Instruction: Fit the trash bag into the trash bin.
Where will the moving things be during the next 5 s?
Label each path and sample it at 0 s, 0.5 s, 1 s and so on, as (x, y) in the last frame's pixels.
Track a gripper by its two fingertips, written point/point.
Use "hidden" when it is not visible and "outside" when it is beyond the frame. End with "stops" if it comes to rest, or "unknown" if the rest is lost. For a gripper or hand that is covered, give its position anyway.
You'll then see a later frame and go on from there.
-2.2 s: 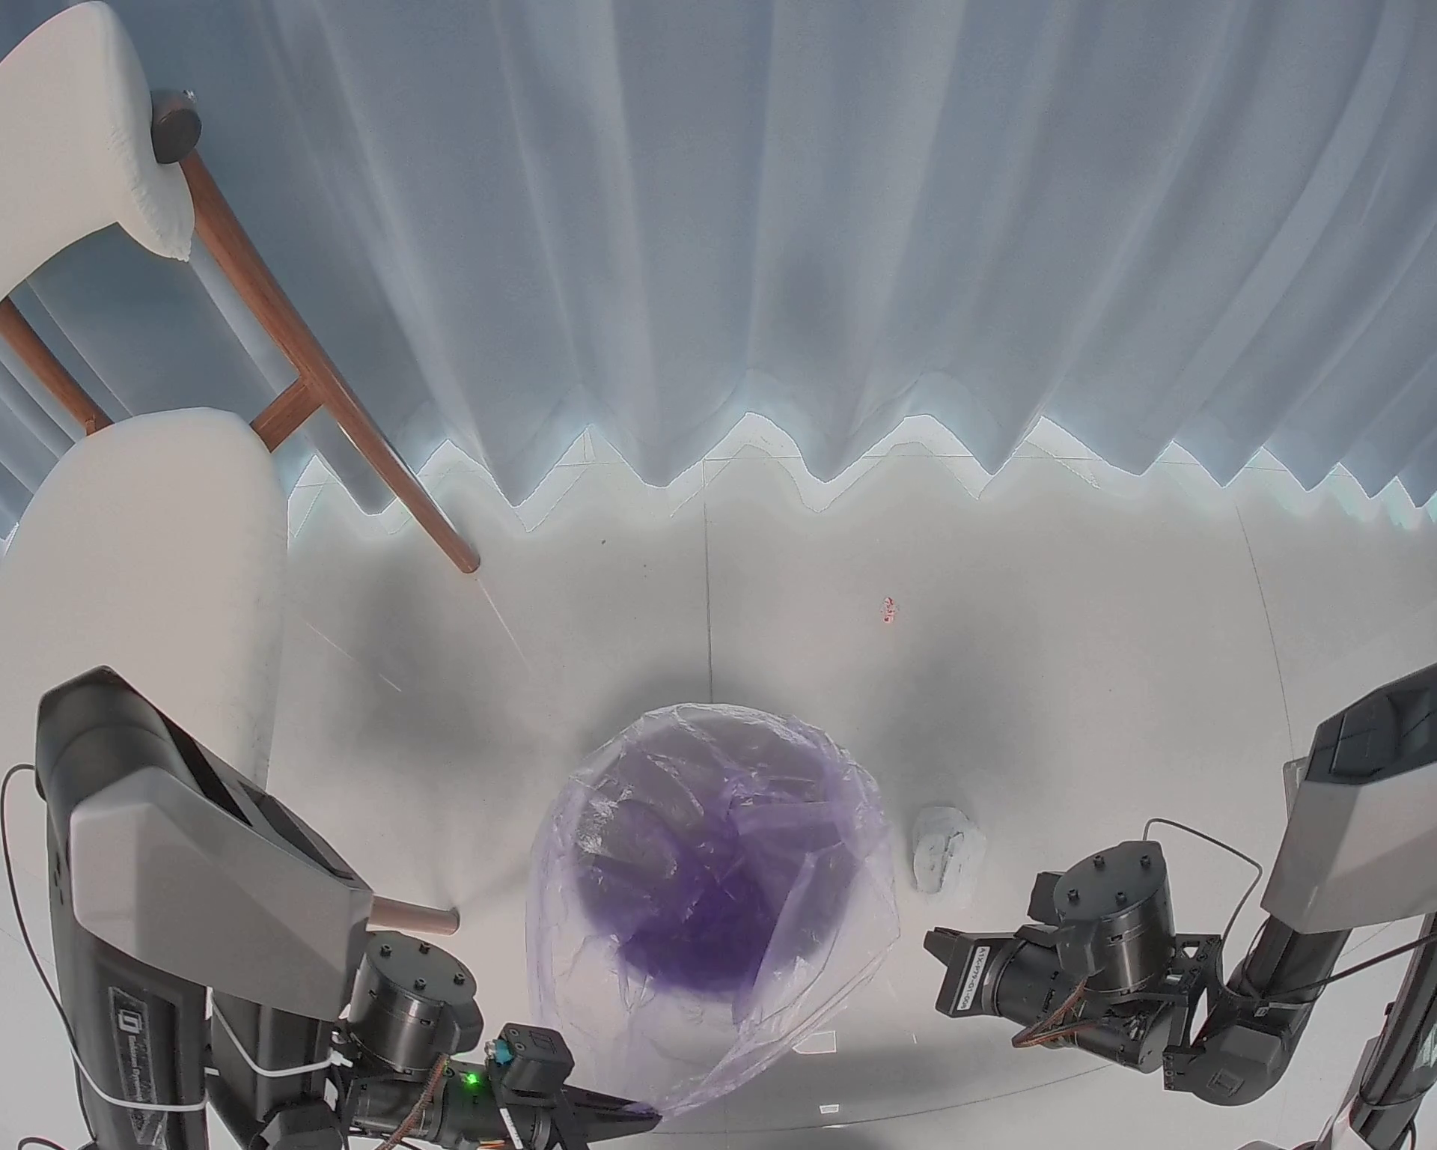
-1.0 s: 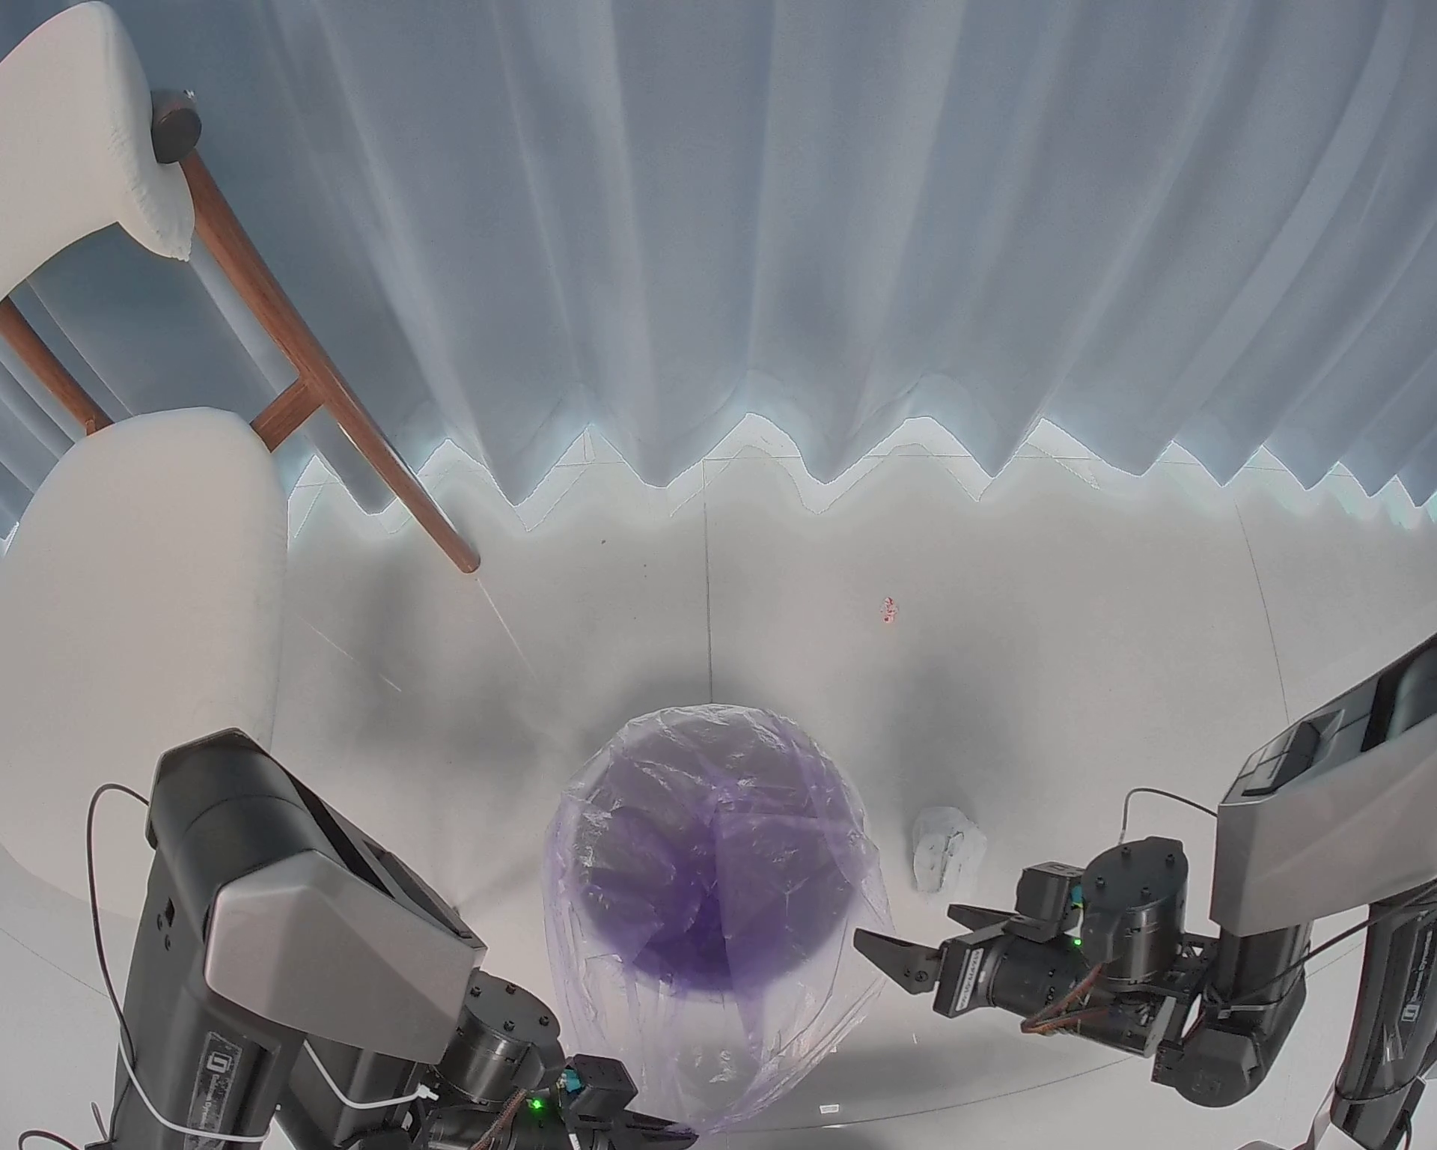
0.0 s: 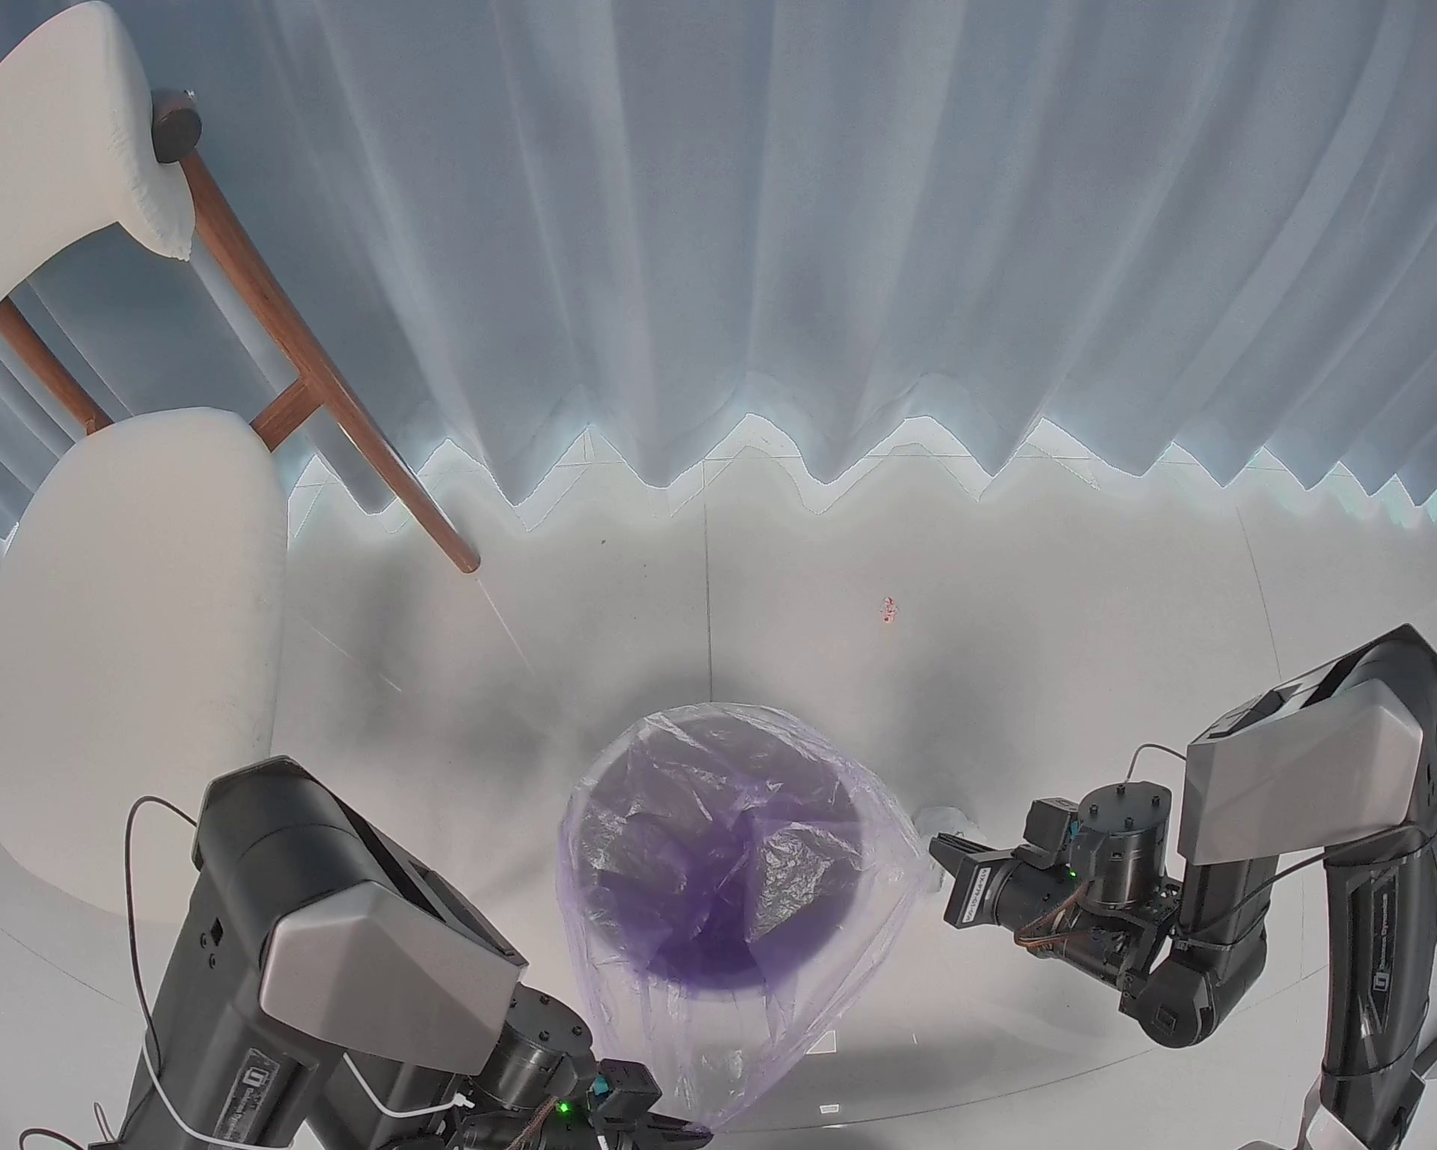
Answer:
robot's left gripper: (701, 1134)/(704, 1138) (675, 1130)/(683, 1141) (637, 1094)/outside (507, 954)/(619, 984) (442, 951)/(549, 962) (480, 977)/(584, 990) (537, 958)/(542, 959) (523, 977)/(528, 977) (506, 927)/(608, 933) (562, 917)/(568, 917) (529, 933)/(533, 933)
robot's right gripper: (934, 854)/(938, 853) (928, 879)/(932, 878) (967, 875)/(972, 875) (1043, 889)/(1048, 890) (1044, 881)/(1049, 882) (1044, 881)/(1048, 882) (1044, 881)/(1048, 882) (1043, 883)/(1047, 884) (1029, 899)/(1034, 900) (1026, 906)/(1031, 907) (1024, 911)/(1028, 913)

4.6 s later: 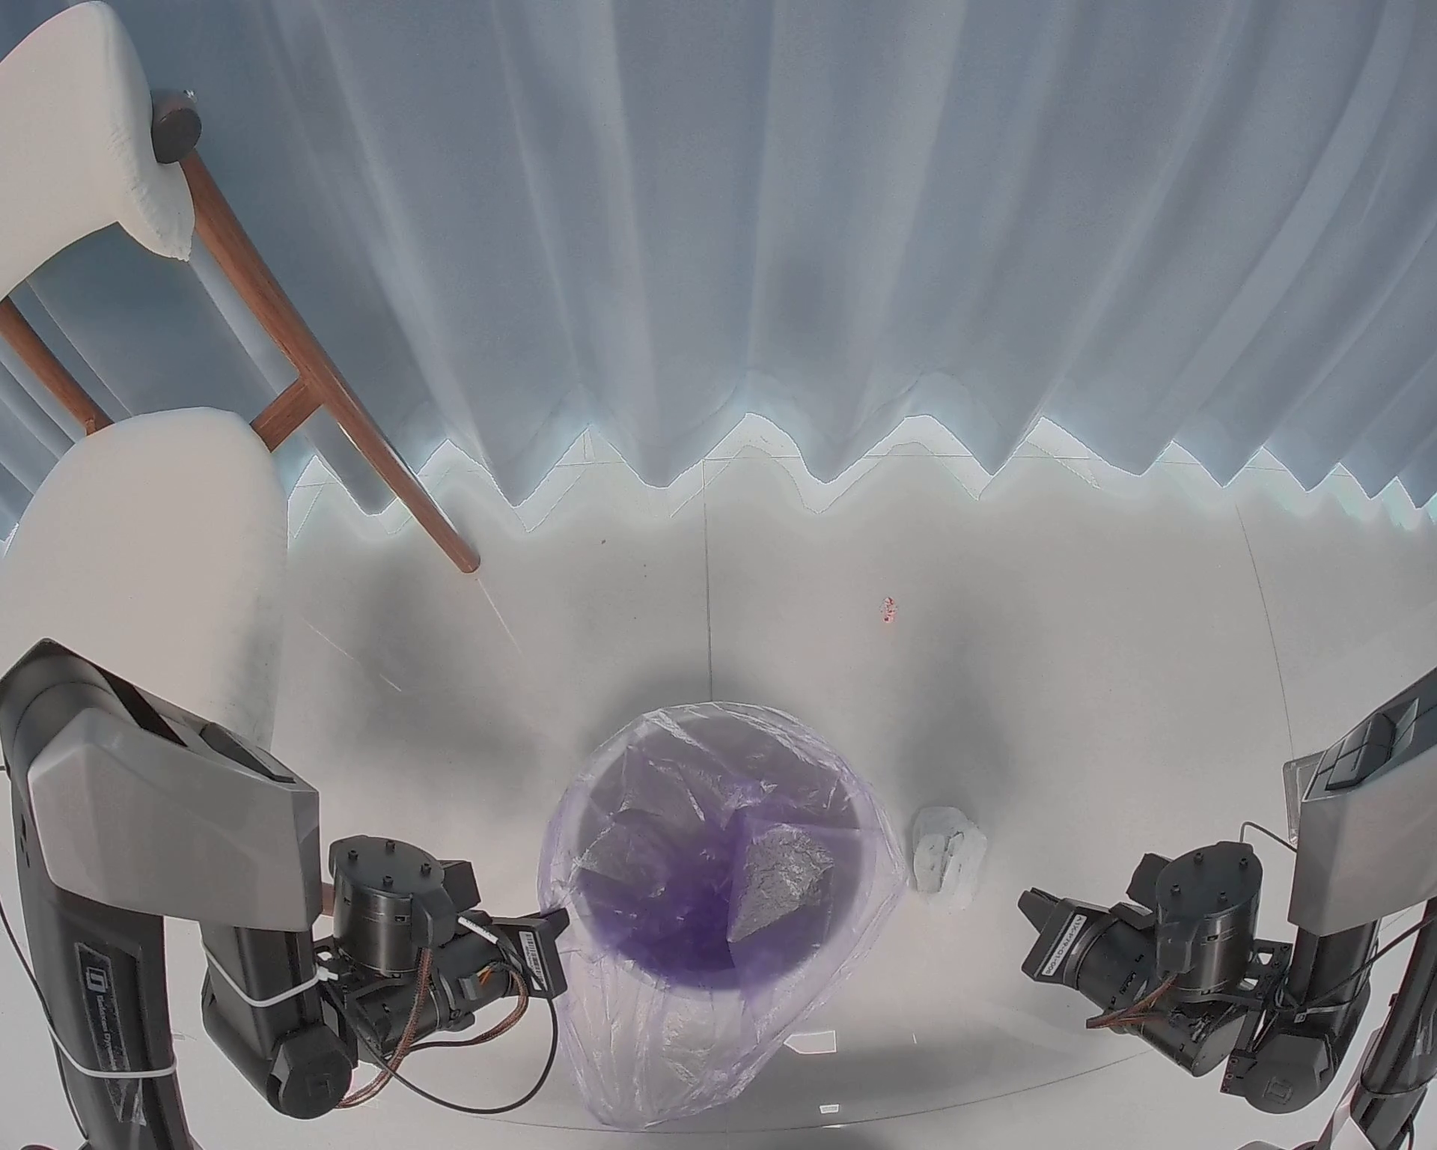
robot's left gripper: (558, 919)/(563, 919) (529, 924)/(534, 924) (522, 918)/(568, 919) (470, 886)/(577, 894) (328, 773)/(427, 778) (148, 843)/(247, 882) (97, 969)/(197, 1013) (177, 1011)/(293, 1132) (191, 1027)/outside (113, 986)/(221, 1056) (122, 990)/(230, 1065)
robot's right gripper: (1025, 908)/(1030, 909) (1024, 912)/(1028, 913) (1026, 912)/(1030, 913) (1028, 910)/(1033, 911) (1027, 888)/(1032, 889) (1032, 871)/(1037, 871) (1037, 860)/(1042, 860) (974, 883)/(979, 881) (882, 901)/(924, 886) (874, 917)/(974, 883) (837, 869)/(937, 830)

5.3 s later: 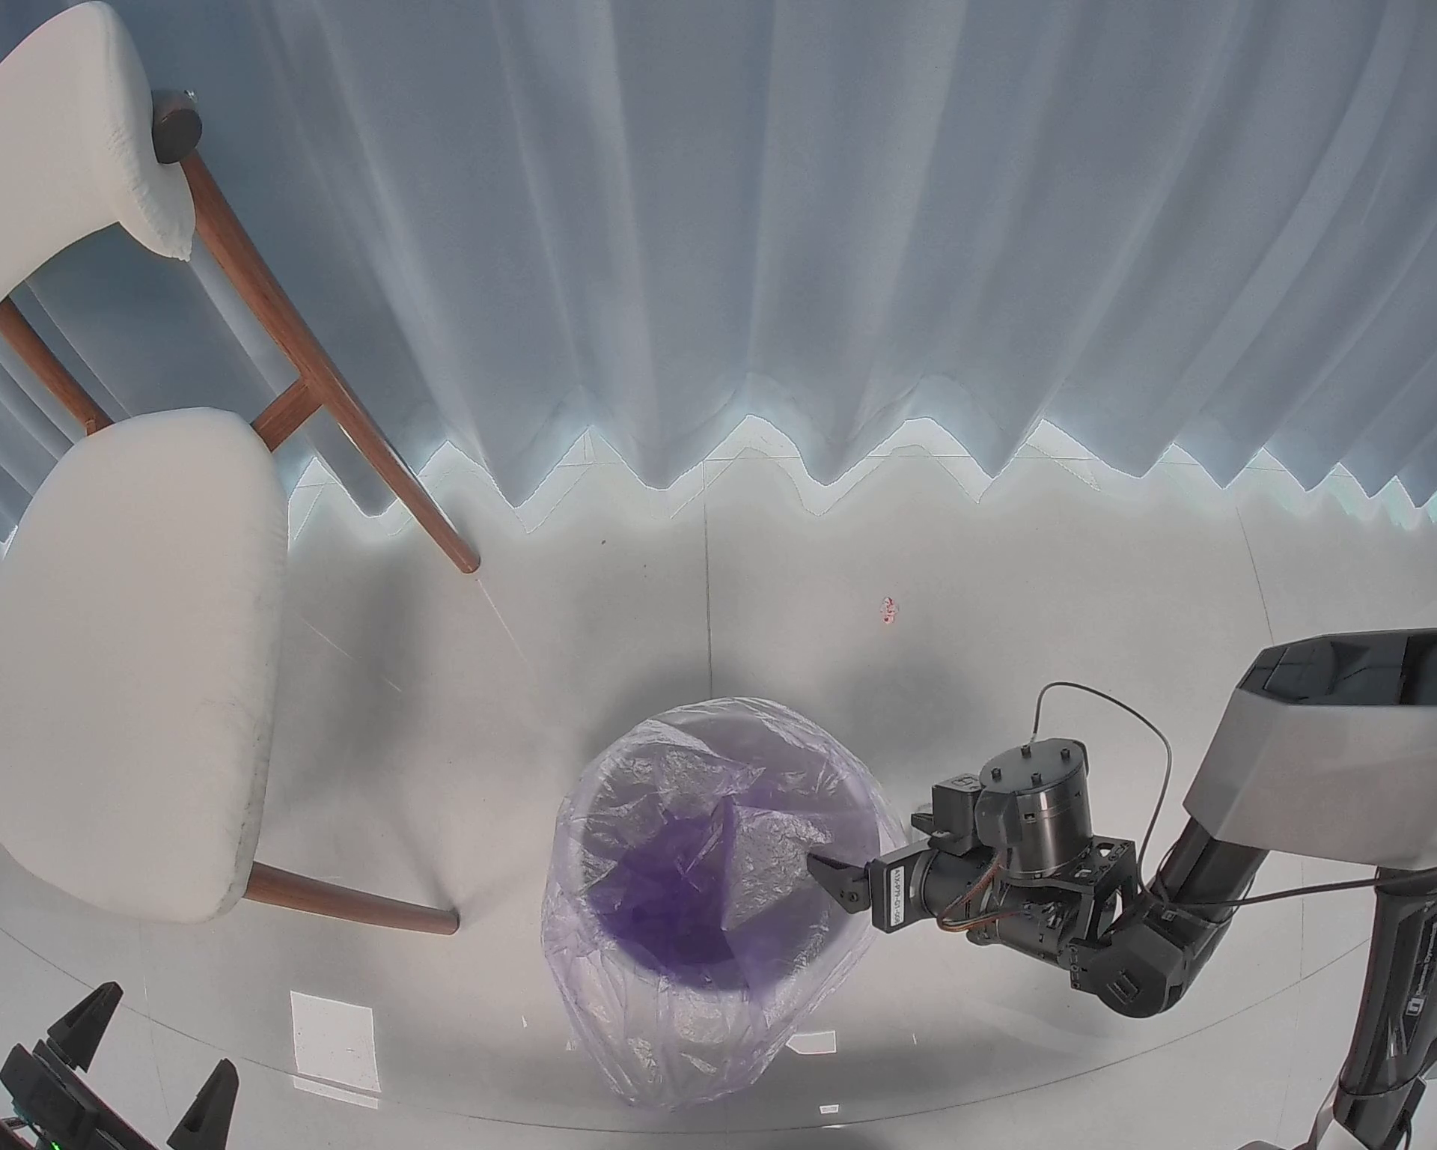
purple translucent trash bag: (721, 894) (721, 894) (721, 894) (729, 904) (736, 915) (741, 915) (740, 905) (737, 918) (737, 930) (730, 907) (725, 883)
round trash bin with white rim: (723, 854) (723, 854) (723, 854) (724, 867) (725, 881) (724, 884) (723, 880) (725, 909) (724, 920) (719, 904) (716, 883)
robot's left gripper: (122, 989)/(230, 1065) (123, 990)/(231, 1066) (123, 990)/(231, 1066) (123, 990)/(231, 1066) (123, 990)/(231, 1066) (123, 990)/(231, 1066) (123, 990)/(231, 1066) (123, 990)/(233, 1067) (59, 915)/(148, 1001) (128, 640)/(107, 625) (359, 693)/(369, 647)
robot's right gripper: (814, 867)/(913, 830) (815, 885)/(915, 853) (803, 869)/(892, 844) (827, 912)/(841, 908) (833, 870)/(846, 866) (836, 820)/(849, 817) (876, 810)/(888, 809) (885, 840)/(897, 836) (880, 843)/(892, 839) (879, 831)/(891, 828) (879, 816)/(889, 815)

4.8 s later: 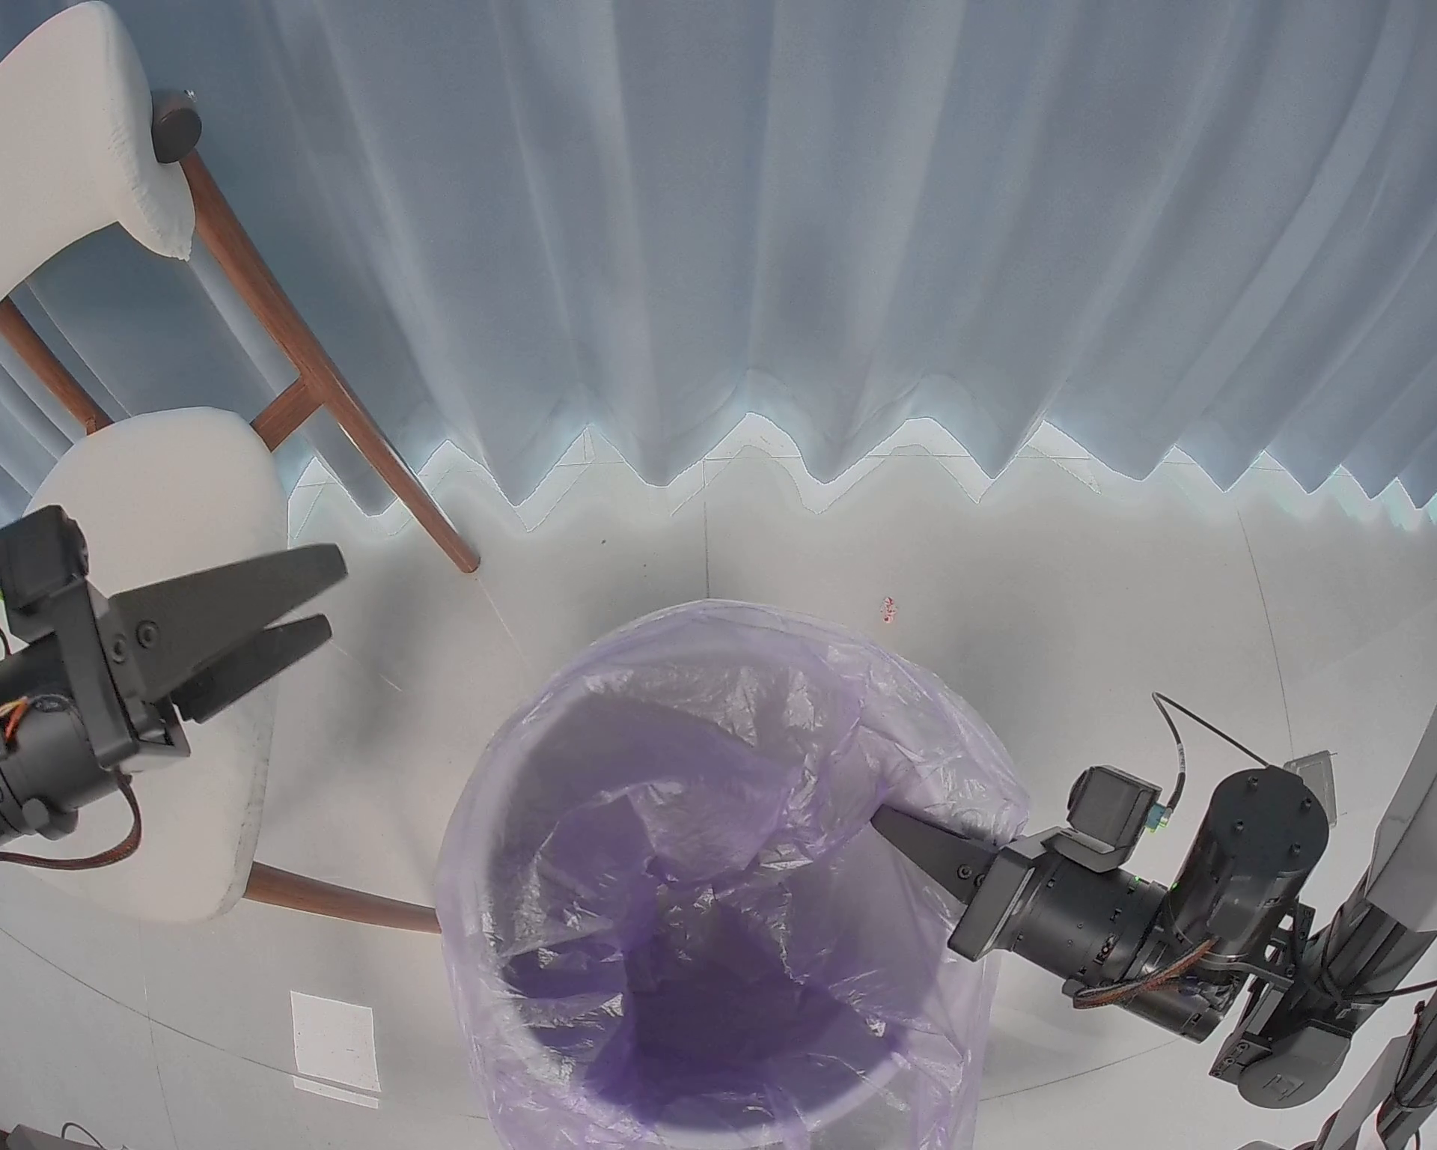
purple translucent trash bag: (725, 894) (734, 854) (748, 833) (748, 830) (748, 829) (747, 821) (745, 803) (743, 786) (743, 777) (750, 775) (768, 768)
round trash bin with white rim: (716, 894) (725, 849) (736, 813) (736, 812) (736, 811) (742, 805) (755, 791) (767, 777) (775, 764) (777, 764) (788, 748)
robot's left gripper: (322, 622)/(330, 563) (379, 764)/(390, 740) (406, 851)/(405, 852) (437, 931)/(438, 963) (498, 980)/(536, 1019) (533, 983)/(536, 984) (508, 908)/(511, 908) (441, 803)/(444, 802) (420, 792)/(422, 791) (395, 795)/(447, 778) (345, 706)/(381, 643)
robot's right gripper: (876, 825)/(887, 823) (891, 792)/(901, 792) (904, 764)/(913, 766) (905, 759)/(914, 761) (905, 757)/(914, 759) (904, 755)/(913, 757) (916, 738)/(924, 741) (925, 738)/(932, 741) (933, 731)/(939, 734) (932, 741)/(938, 744) (937, 728)/(945, 732)

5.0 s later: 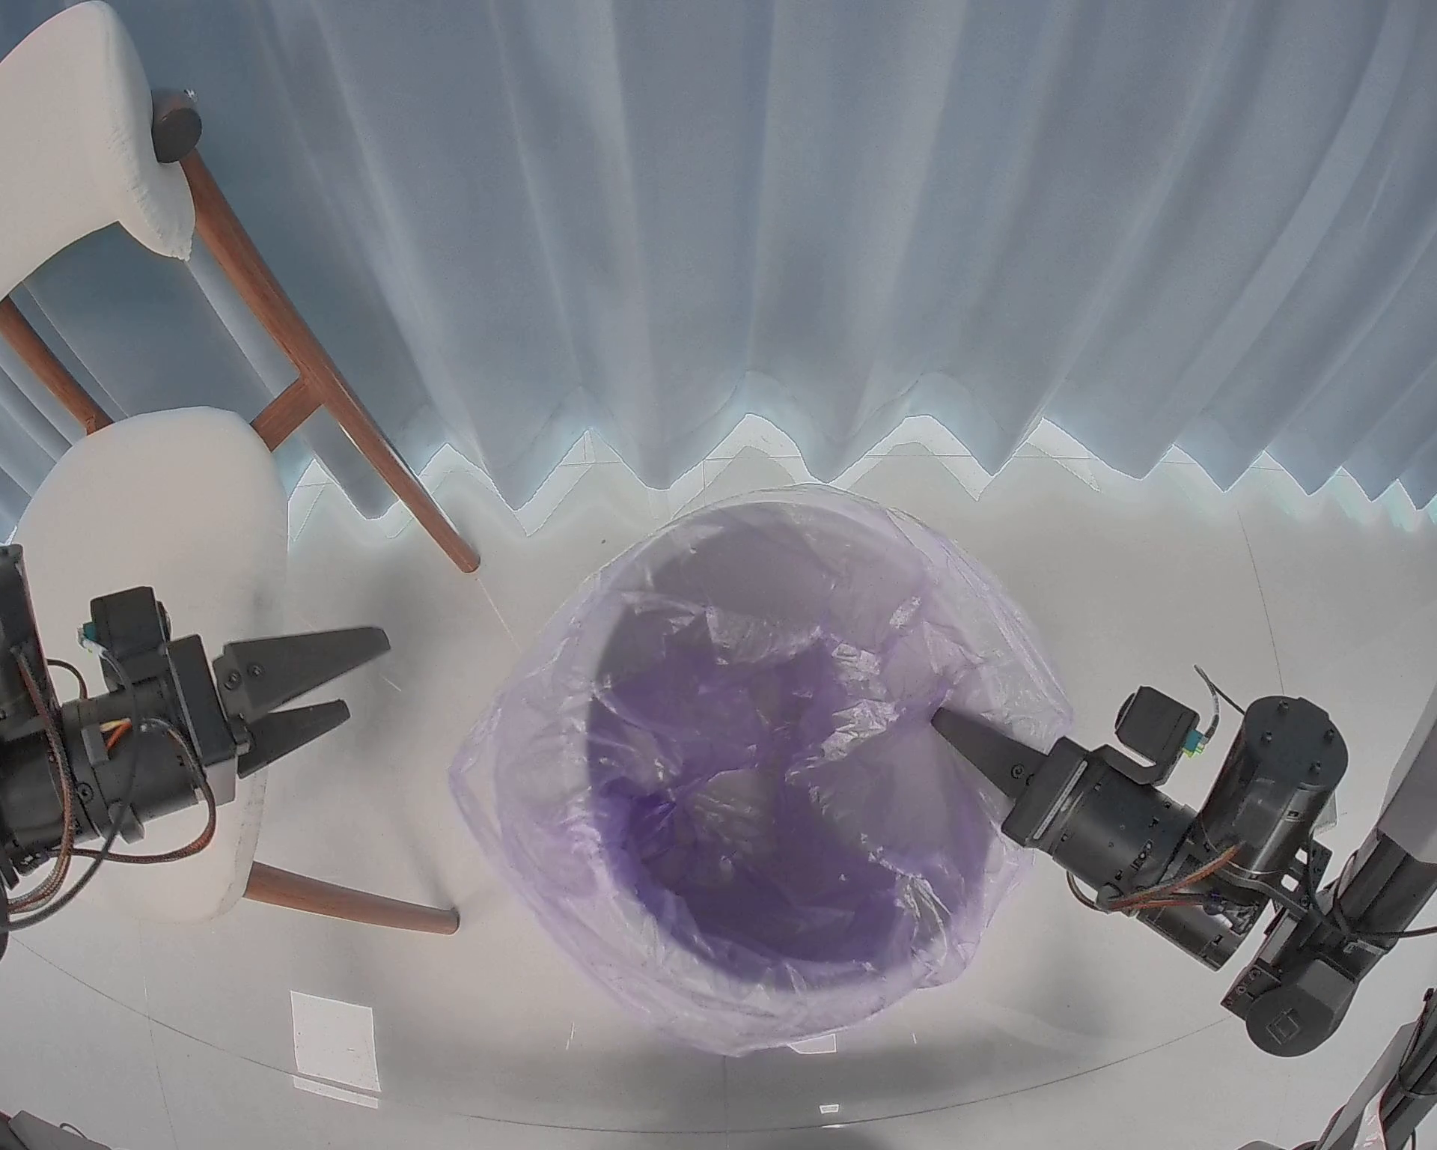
purple translucent trash bag: (768, 768) (770, 773) (771, 778) (764, 784) (758, 801) (767, 804) (788, 823) (779, 838) (746, 779) (703, 757) (707, 773)
round trash bin with white rim: (788, 748) (776, 764) (763, 778) (750, 784) (744, 802) (754, 797) (775, 816) (768, 830) (732, 770) (689, 743) (694, 764)
robot's left gripper: (345, 706)/(381, 643) (418, 759)/(482, 703) (516, 891)/(645, 882) (578, 943)/(713, 927) (589, 925)/(722, 902) (633, 924)/(658, 920) (630, 915)/(650, 912) (604, 877)/(621, 873) (561, 792)/(576, 787) (511, 751)/(525, 747) (509, 747)/(523, 743)
robot's right gripper: (937, 728)/(945, 732) (918, 727)/(930, 728) (913, 732)/(927, 731) (898, 742)/(913, 740) (890, 756)/(905, 754) (891, 759)/(908, 757) (847, 829)/(957, 800) (885, 843)/(987, 806) (944, 769)/(1023, 738) (973, 723)/(1042, 699) (910, 794)/(983, 752)

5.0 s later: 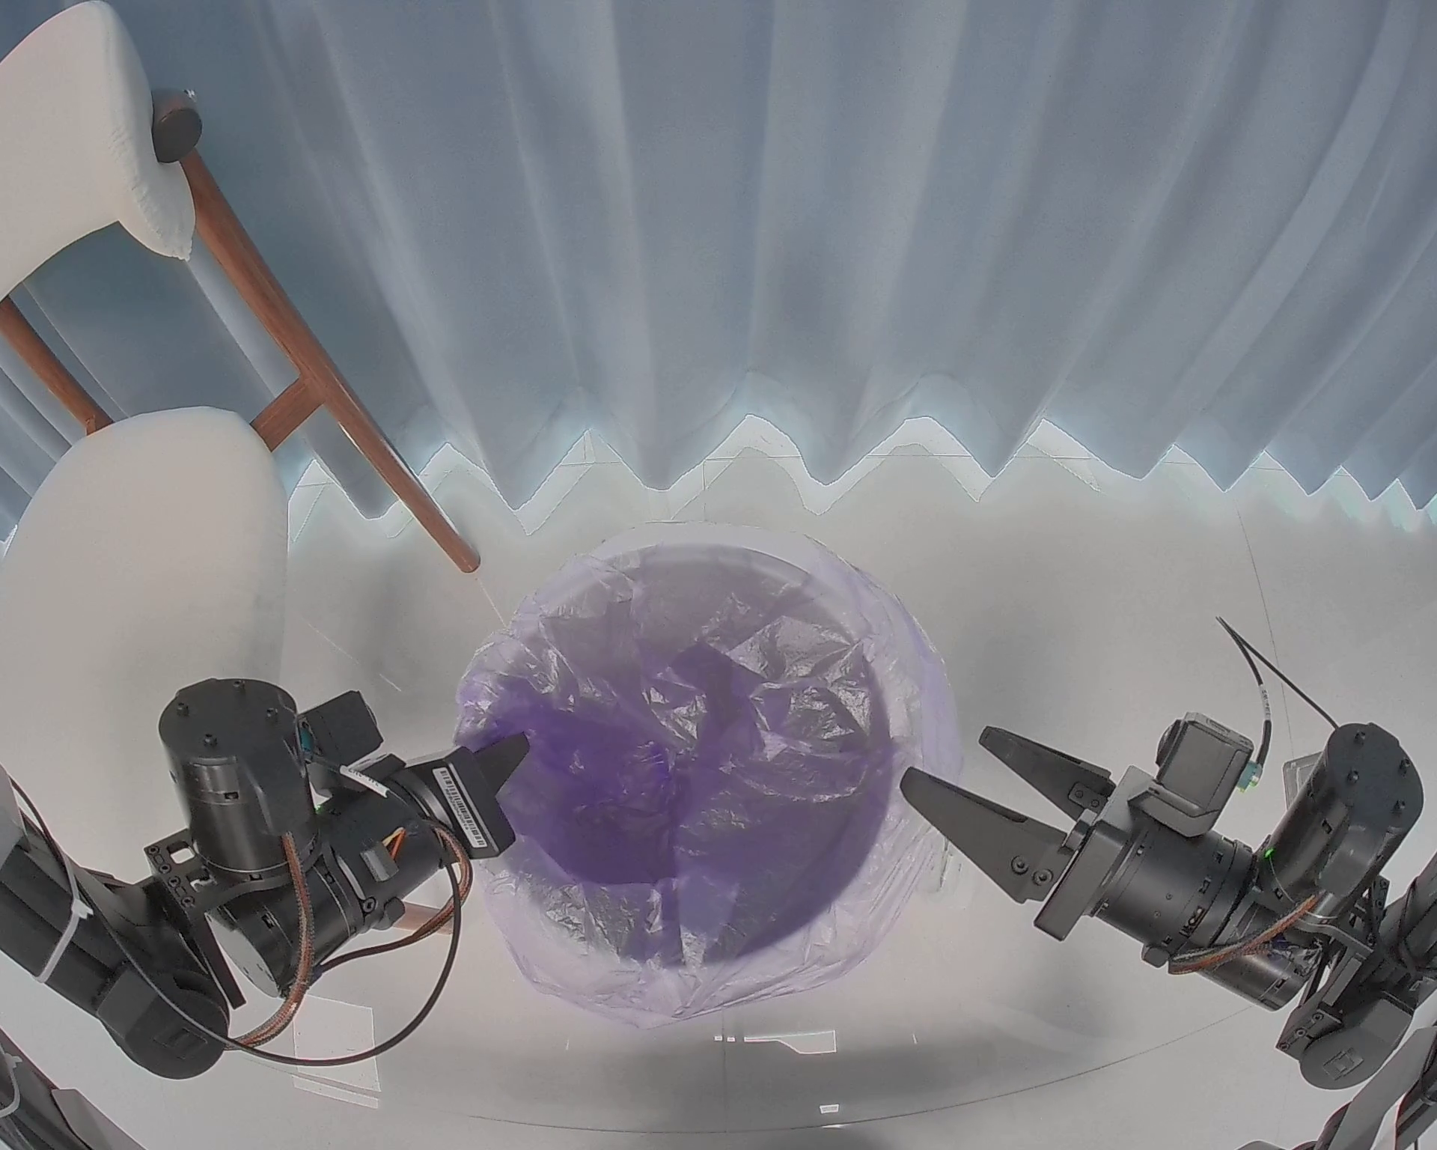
purple translucent trash bag: (707, 773) (714, 777) (717, 760) (713, 736) (707, 728) (702, 728) (696, 726) (693, 733) (706, 767) (739, 760) (750, 824)
round trash bin with white rim: (694, 764) (703, 764) (693, 749) (684, 729) (690, 724) (693, 727) (689, 725) (688, 732) (706, 762) (740, 755) (752, 820)
robot's left gripper: (509, 747)/(523, 743) (515, 750)/(529, 746) (518, 745)/(532, 742) (485, 687)/(498, 682) (484, 670)/(497, 664) (478, 665)/(490, 660) (471, 656)/(484, 650) (471, 659)/(485, 653) (513, 709)/(528, 705) (562, 703)/(576, 699) (588, 775)/(602, 773)
robot's right gripper: (910, 794)/(983, 752) (893, 815)/(969, 770) (942, 774)/(946, 771) (957, 758)/(961, 756) (947, 769)/(951, 768) (939, 788)/(943, 786) (927, 800)/(959, 789) (978, 732)/(1045, 714) (999, 670)/(1061, 661) (996, 676)/(1059, 665) (982, 697)/(1047, 682)

